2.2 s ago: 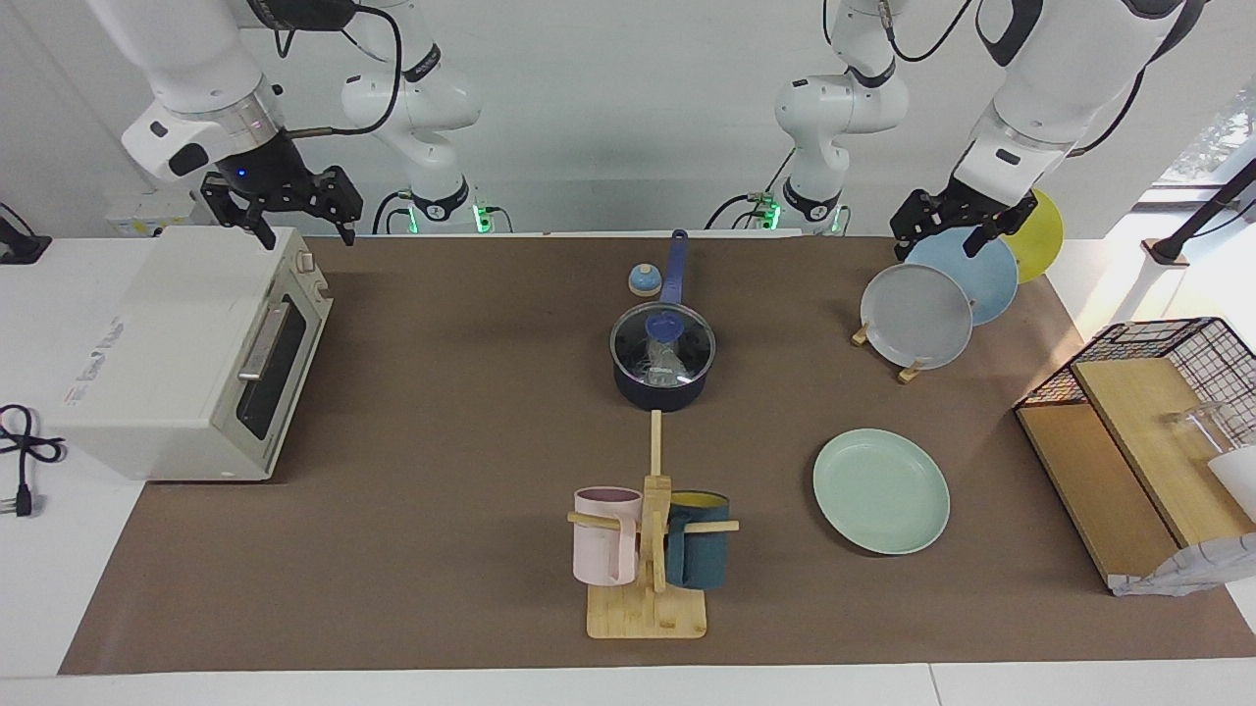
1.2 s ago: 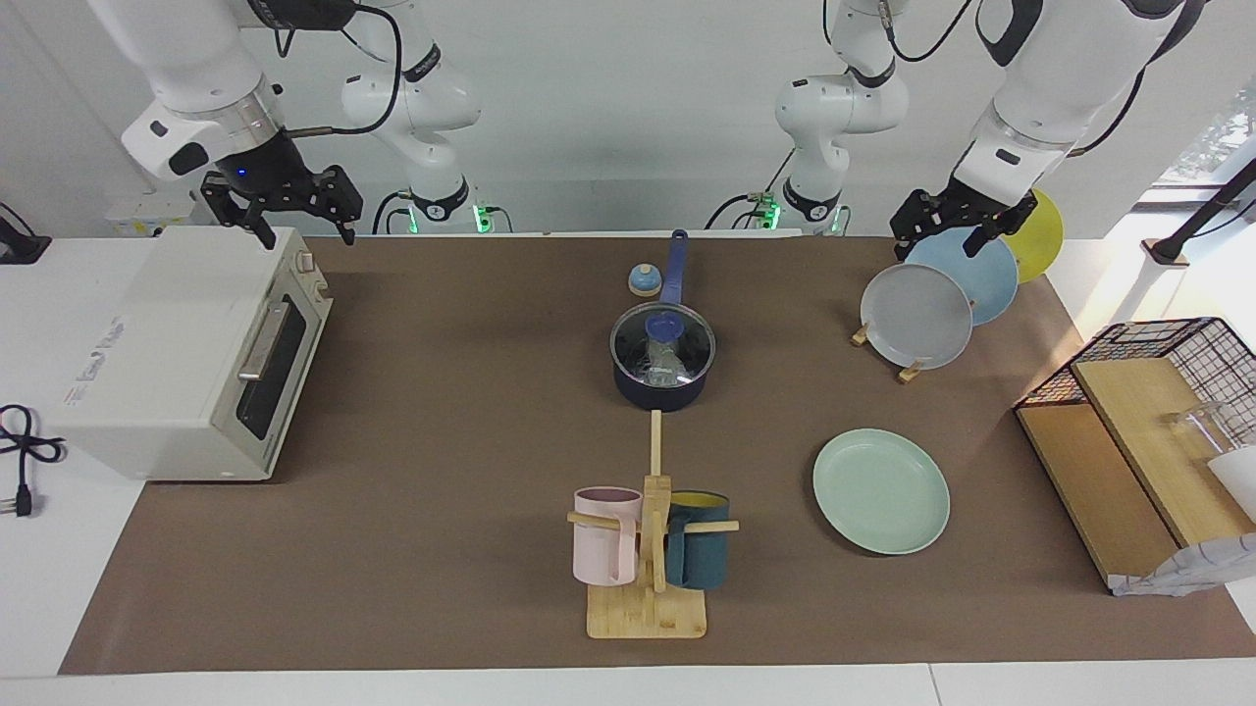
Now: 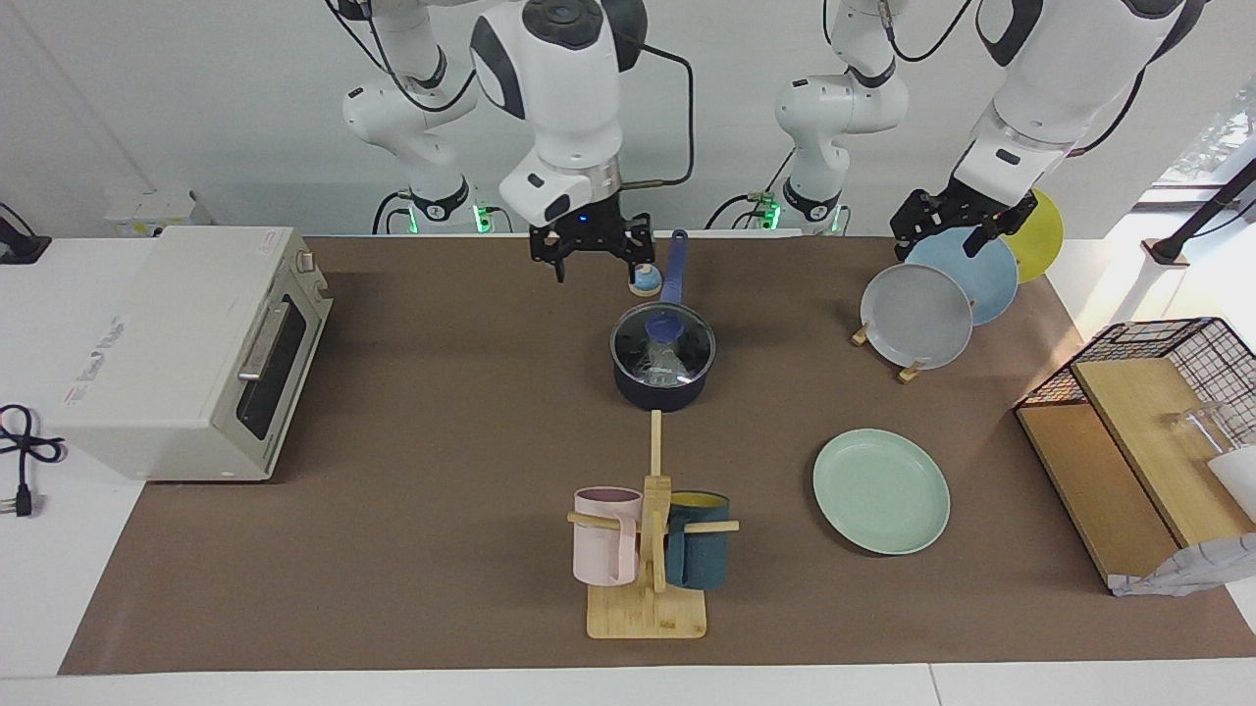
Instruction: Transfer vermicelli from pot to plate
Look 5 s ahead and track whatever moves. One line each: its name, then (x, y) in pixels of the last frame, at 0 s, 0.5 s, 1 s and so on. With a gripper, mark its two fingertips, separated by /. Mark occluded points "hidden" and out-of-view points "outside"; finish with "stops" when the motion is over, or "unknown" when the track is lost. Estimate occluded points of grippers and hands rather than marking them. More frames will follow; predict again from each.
glass lid with blue knob: (663, 343) (663, 343) (663, 343) (663, 343) (663, 343) (664, 344) (663, 345) (633, 353) (537, 387) (423, 413) (409, 421)
robot's right gripper: (570, 279)/(635, 280) (625, 310)/(685, 310) (636, 307)/(692, 306) (642, 317)/(696, 314) (643, 325)/(694, 322) (647, 331)/(686, 329) (647, 331)/(685, 329) (619, 334)/(659, 331) (513, 374)/(556, 370) (403, 397)/(446, 392) (382, 408)/(422, 403)

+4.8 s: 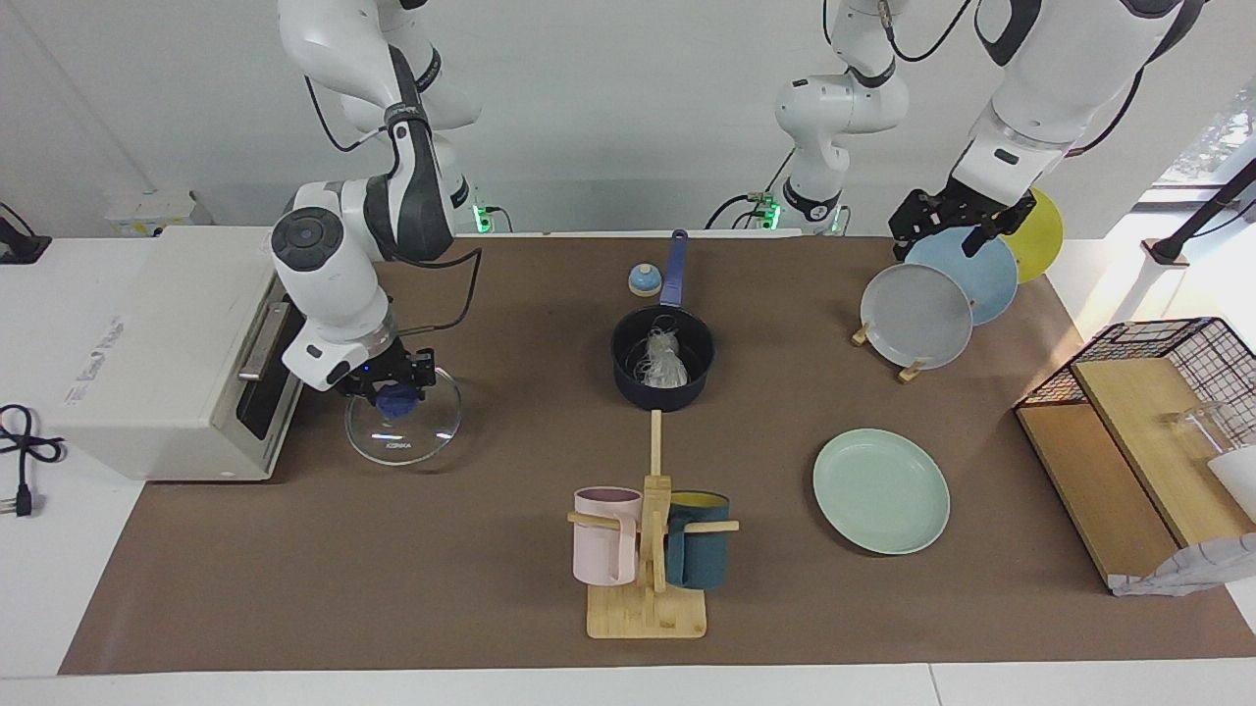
white vermicelli bundle: (663, 359) (663, 359) (663, 359) (663, 359) (663, 359) (663, 360) (663, 360) (663, 363) (680, 357) (726, 345) (862, 393)
robot's left gripper: (903, 256)/(967, 251) (828, 266)/(893, 263) (698, 311)/(758, 312) (653, 348)/(706, 350) (649, 350)/(701, 350) (641, 354)/(691, 353) (636, 356)/(682, 355) (657, 363)/(666, 363) (678, 346)/(687, 345) (748, 327)/(758, 326) (886, 375)/(895, 373)
robot's right gripper: (380, 401)/(422, 396) (388, 407)/(428, 401) (387, 404)/(427, 399) (370, 395)/(426, 388) (319, 322)/(386, 316) (275, 258)/(349, 254) (272, 249)/(346, 246) (264, 248)/(337, 245) stops

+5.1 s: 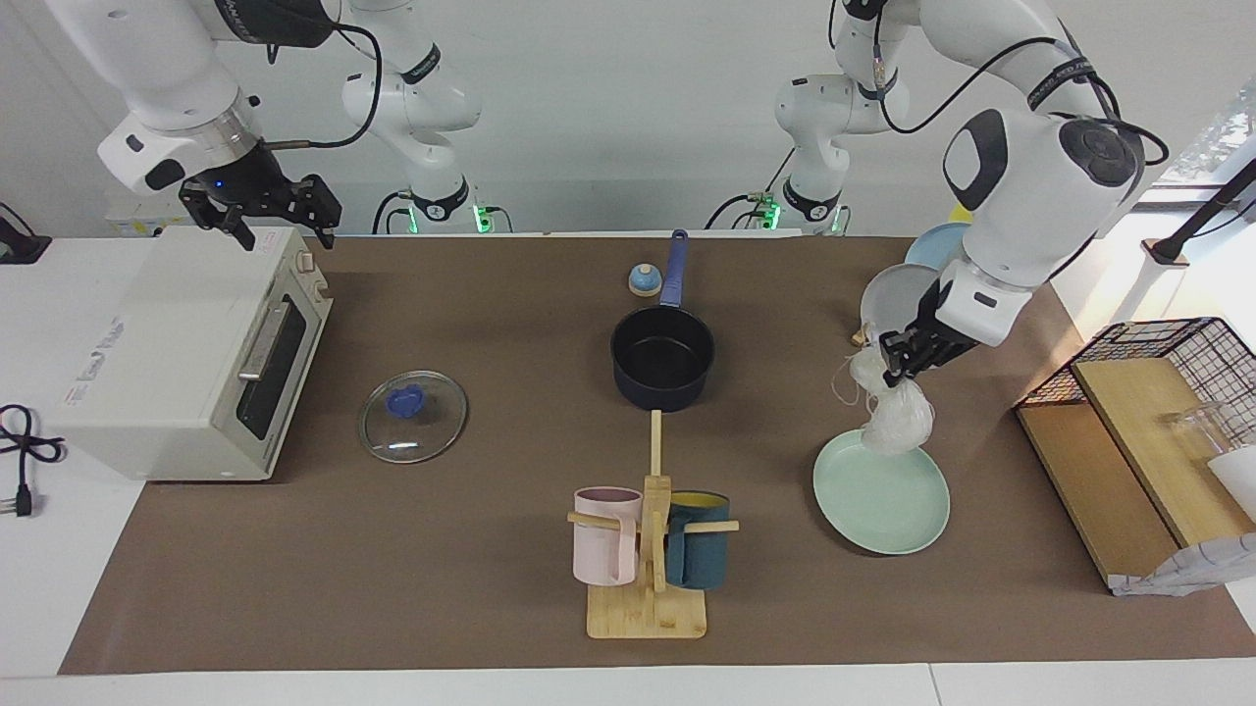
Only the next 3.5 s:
white vermicelli bundle: (893, 404) (891, 483) (883, 492) stops
robot's left gripper: (898, 393)/(907, 392) (894, 460)/(903, 460) (888, 463)/(900, 463) (898, 411)/(958, 411) (919, 298)/(986, 297) (897, 260)/(963, 259) stops

